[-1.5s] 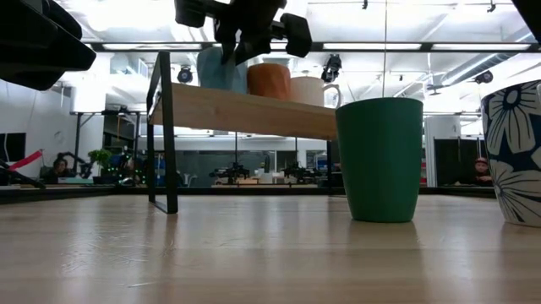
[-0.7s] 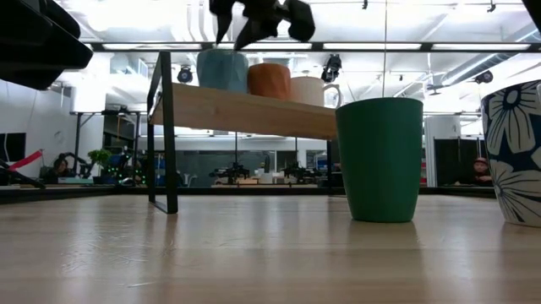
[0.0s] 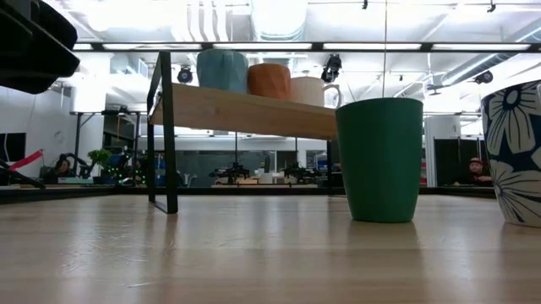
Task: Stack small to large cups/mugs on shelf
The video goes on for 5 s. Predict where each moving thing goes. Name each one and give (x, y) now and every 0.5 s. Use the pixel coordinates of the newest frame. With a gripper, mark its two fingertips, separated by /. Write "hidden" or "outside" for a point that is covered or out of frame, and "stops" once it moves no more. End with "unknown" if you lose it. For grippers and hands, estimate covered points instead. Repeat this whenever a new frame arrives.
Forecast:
robot's left gripper: (75, 64)/(37, 45) (37, 105)/outside outside outside outside (167, 116)/(153, 114) (210, 96)/(209, 94) (233, 110)/(231, 112) (231, 114)/(228, 116) (228, 120)/(222, 123) (225, 124)/(217, 127)
robot's right gripper: outside outside outside outside outside outside outside outside outside (508, 55)/(508, 55) outside

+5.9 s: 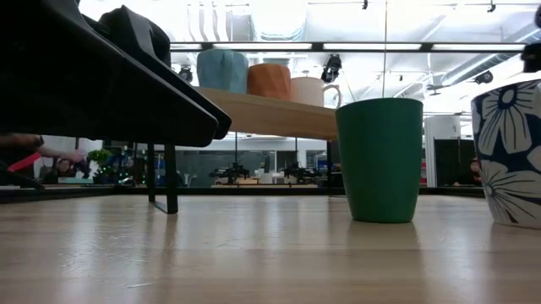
blue and white floral mug: (530, 153) (508, 150) (478, 148) (432, 149) (377, 149) (319, 149) (308, 149) (308, 149) (304, 149) (283, 152) (240, 152)
green plastic cup: (380, 159) (380, 159) (368, 159) (349, 160) (334, 161) hidden hidden hidden (336, 162) stops
robot's left gripper: (224, 125)/(215, 128) (224, 125)/(215, 128) (237, 92)/(228, 83) (233, 104)/(224, 101) (230, 121)/(227, 125) (227, 122)/(227, 127) (221, 125)/(226, 127) (236, 118)/(243, 116) (243, 106)/(252, 100) (246, 113)/(251, 111) (242, 121)/(242, 121)
robot's right gripper: outside (525, 185)/(525, 185) (518, 216)/(518, 216) (465, 206)/(465, 206) (416, 207)/(416, 206) (365, 175)/(365, 175) (368, 175)/(368, 175) (364, 171)/(364, 171) (353, 164)/(353, 164) (348, 162)/(348, 162) (345, 161)/(345, 161)

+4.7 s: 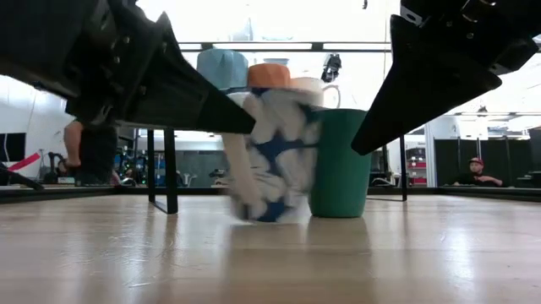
blue and white floral mug: (270, 154) (220, 151) (207, 91) (207, 89) hidden hidden hidden (180, 18) (186, 26) (191, 41) (193, 45)
robot's left gripper: (241, 122)/(244, 122) (248, 115)/(248, 115) outside outside outside outside outside outside outside (212, 7)/(212, 6) (214, 13)/(214, 13)

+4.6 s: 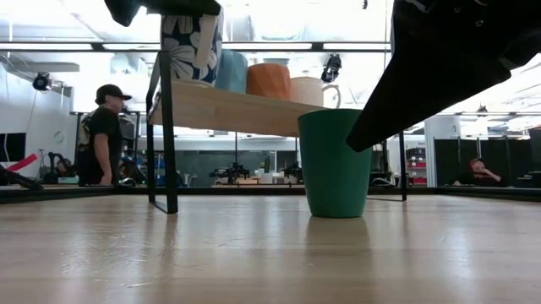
robot's left gripper: (214, 10)/(214, 10) (213, 17)/(213, 17) (211, 25)/(211, 25) (208, 28)/(211, 26) (209, 25)/(213, 21) (202, 25)/(206, 21) (193, 36)/(196, 32) (180, 53)/(182, 51) (155, 65)/(155, 63) (159, 50)/(158, 49) (161, 16)/(157, 13)
robot's right gripper: (342, 159)/(342, 159) (344, 159)/(344, 159) (344, 159)/(344, 159) (342, 158)/(342, 158) (341, 157)/(341, 157) (341, 157)/(341, 157) (340, 157)/(340, 157) (340, 157)/(340, 157) (334, 146)/(334, 146) (333, 143)/(333, 143) (331, 131)/(331, 131)

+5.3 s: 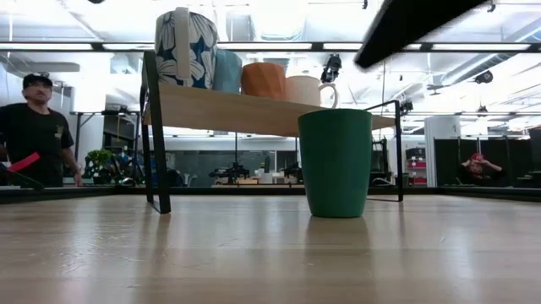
green plastic cup: (336, 162) (336, 162) (336, 162) (336, 162) (340, 161) (344, 160) (346, 149) (341, 101) (335, 52) (328, 40) (322, 50)
robot's right gripper: (350, 90)/(350, 89) (360, 35)/(349, 30) (369, 116)/(360, 103) (347, 119)/(338, 108) (335, 127)/(328, 117) (331, 132)/(326, 127) (358, 137)/(358, 138) outside outside (321, 20)/(321, 20) (314, 31)/(314, 31)

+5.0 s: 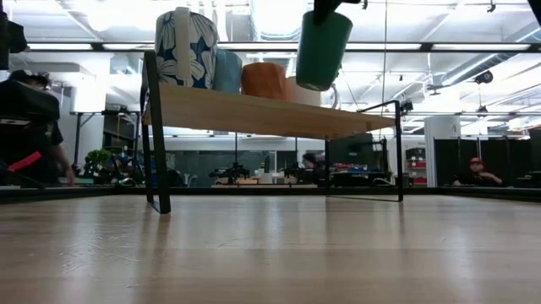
green plastic cup: (322, 50) (325, 64) (332, 76) (332, 77) (329, 80) stops
robot's left gripper: outside outside outside outside outside outside (81, 17)/(68, 15) outside outside outside outside
robot's right gripper: (314, 31)/(314, 31) (314, 48)/(314, 48) (320, 61)/(320, 61) (321, 64)/(321, 64) (318, 59)/(322, 60) (322, 40)/(325, 41) outside outside outside (508, 71)/(508, 71) (500, 117)/(500, 117)

